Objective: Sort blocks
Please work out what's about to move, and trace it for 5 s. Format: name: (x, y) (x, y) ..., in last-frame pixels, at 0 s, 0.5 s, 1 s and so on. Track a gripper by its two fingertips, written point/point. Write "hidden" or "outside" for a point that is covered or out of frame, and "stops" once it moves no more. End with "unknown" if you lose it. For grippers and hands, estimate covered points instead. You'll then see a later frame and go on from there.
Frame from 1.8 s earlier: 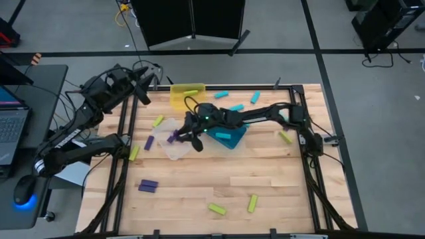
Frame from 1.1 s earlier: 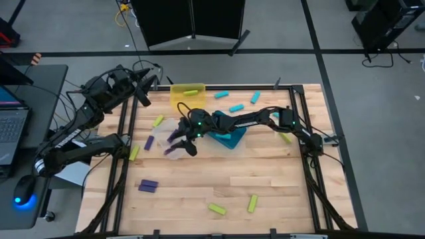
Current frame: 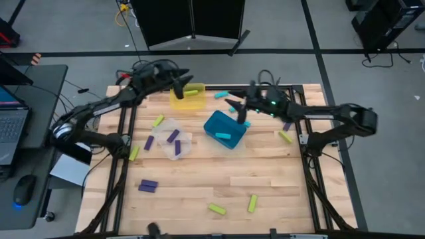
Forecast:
robot's left gripper: (189, 70)/(193, 76) (216, 69)/(219, 74) (233, 75)/(236, 80) (236, 88)/(238, 93) (238, 94)/(240, 100) (236, 100)/(239, 105) (235, 103)/(238, 111) (229, 104)/(233, 112) (230, 104)/(233, 112) (229, 104)/(232, 110) (229, 104)/(231, 108)
robot's right gripper: (226, 99)/(229, 92) (250, 101)/(254, 94) (258, 101)/(263, 94) stops

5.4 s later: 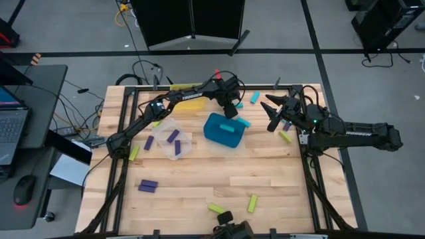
cyan block: (235, 106) (235, 106) (235, 105) (235, 105) (236, 103) (238, 99) (238, 112) (234, 123) (226, 131) (224, 133) (224, 133)
robot's left gripper: (229, 104)/(231, 108) (229, 104)/(231, 108) (229, 103)/(231, 107) (229, 104)/(230, 107) (229, 104)/(230, 107) (232, 97)/(234, 100) (233, 103)/(234, 107) (226, 119)/(226, 123) (226, 116)/(227, 124) (225, 87)/(227, 97) (188, 89)/(194, 97)

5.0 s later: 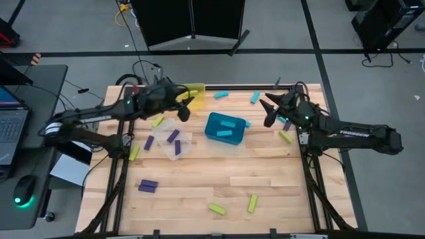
lime green block: (286, 137) (286, 137) (286, 137) (286, 137) (286, 137) (286, 137) (286, 137) (286, 137) (285, 139) (284, 145) (284, 149)
robot's left gripper: (188, 89)/(194, 97) (170, 92)/(178, 97) (167, 97)/(174, 103) (171, 91)/(178, 98) (173, 80)/(181, 86) (173, 76)/(181, 82) (176, 77)/(184, 83) (178, 78)/(186, 85) stops
robot's right gripper: (260, 100)/(265, 94) (259, 101)/(265, 96) (266, 116)/(272, 111) (263, 120)/(267, 113) (268, 114)/(273, 109) (274, 129)/(280, 124) (281, 137)/(287, 133) (280, 138)/(287, 134) (278, 139)/(285, 135) (276, 144)/(281, 140) (277, 148)/(282, 145)

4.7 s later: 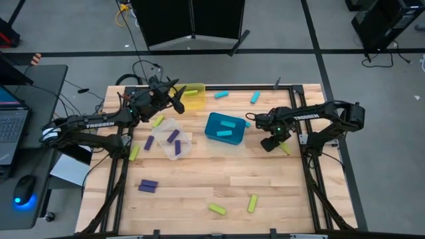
lime green block: (284, 147) (284, 149) (278, 142) (270, 130) hidden (228, 102) (203, 91) (194, 93) (195, 98) stops
robot's left gripper: (179, 80)/(186, 86) (179, 80)/(186, 86) (179, 80)/(186, 86) (179, 79)/(186, 86) (179, 79)/(186, 86) (178, 79)/(186, 85) (176, 76)/(184, 82) (176, 76)/(183, 82) (171, 79)/(178, 86) (174, 102)/(179, 109) (171, 144)/(172, 152)
robot's right gripper: (277, 147)/(281, 144) (276, 147)/(279, 145) (273, 142)/(276, 140) (261, 128)/(264, 126) (248, 112)/(251, 110) (224, 97)/(226, 95) (198, 88)/(200, 85) (189, 88)/(192, 84) (196, 91)/(198, 84) (215, 86)/(218, 80) (225, 95)/(228, 89)

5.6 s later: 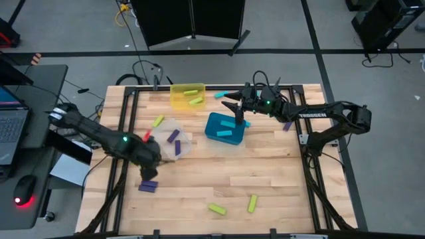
purple block: (149, 183) hidden hidden hidden hidden hidden hidden hidden hidden (170, 143) (170, 143)
purple block: (147, 189) hidden hidden hidden (139, 202) stops
robot's left gripper: (147, 160)/(151, 168) (150, 178)/(151, 187) (151, 179)/(152, 188) (149, 177)/(149, 186) (150, 179)/(150, 184) (147, 177)/(147, 181) (169, 138)/(171, 142) (175, 131)/(177, 134) (174, 125)/(180, 133) (175, 111)/(183, 118) (179, 105)/(186, 112)
robot's right gripper: (222, 102)/(224, 96) (222, 101)/(224, 94) (222, 102)/(224, 95) (222, 102)/(224, 95) (222, 101)/(224, 94) (222, 101)/(224, 94) (222, 100)/(224, 93) (221, 101)/(224, 95) (221, 102)/(224, 95) (223, 134)/(221, 126) (222, 167)/(220, 157)

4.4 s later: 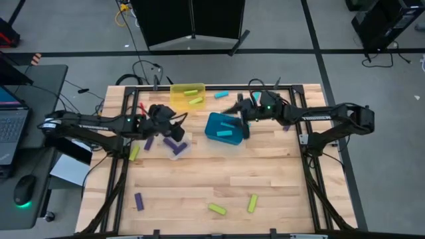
lime green block: (217, 209) (217, 209) (217, 209) (217, 209) (217, 209) (217, 209) (217, 209) (217, 209) (217, 209) (215, 197) (211, 181)
robot's left gripper: (176, 113)/(184, 120) (177, 106)/(185, 113) (181, 103)/(188, 111) (182, 104)/(189, 112) (183, 106)/(190, 114) (182, 105)/(189, 114) (182, 105)/(189, 114) (182, 105)/(189, 114) (182, 105)/(189, 114) (183, 105)/(189, 113) (176, 98)/(183, 107)
robot's right gripper: (222, 123)/(221, 115) (223, 161)/(220, 151) (219, 198)/(217, 189) (220, 213)/(219, 202) (220, 217)/(220, 205) (217, 215)/(218, 203) (218, 215)/(219, 205) (221, 212)/(221, 206) (220, 210)/(220, 204) (220, 199)/(220, 193) (208, 163)/(208, 158)

